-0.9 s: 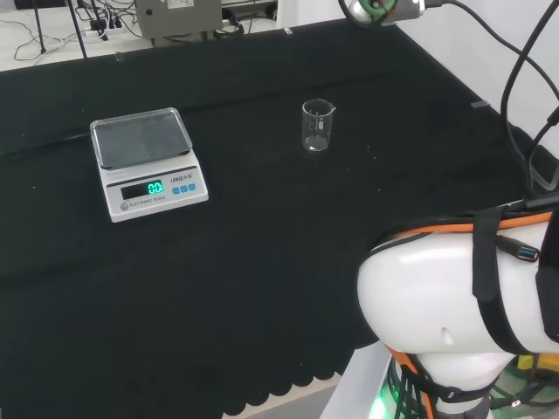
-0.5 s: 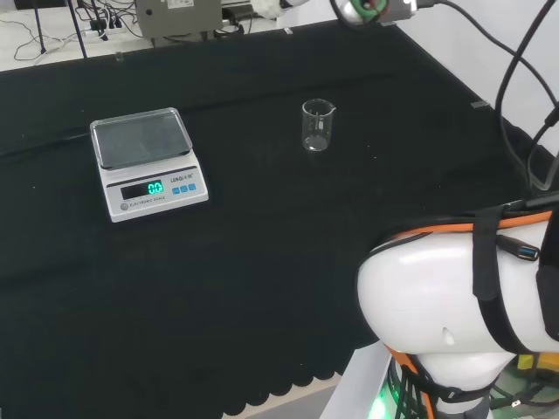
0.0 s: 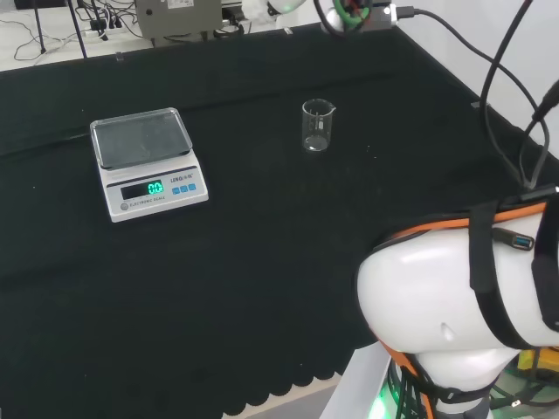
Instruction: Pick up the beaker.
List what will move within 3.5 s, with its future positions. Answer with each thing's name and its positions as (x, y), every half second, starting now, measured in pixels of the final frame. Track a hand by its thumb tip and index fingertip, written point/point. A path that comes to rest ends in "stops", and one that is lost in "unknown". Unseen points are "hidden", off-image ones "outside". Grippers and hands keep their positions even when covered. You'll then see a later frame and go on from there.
five-fingered robot hand: (250, 9)/(273, 0) (280, 25)/(301, 0) (305, 62)/(324, 11) (312, 73)/(331, 16) (302, 94)/(316, 39) (293, 111)/(303, 59) (292, 126)/(298, 78) (294, 139)/(297, 95)

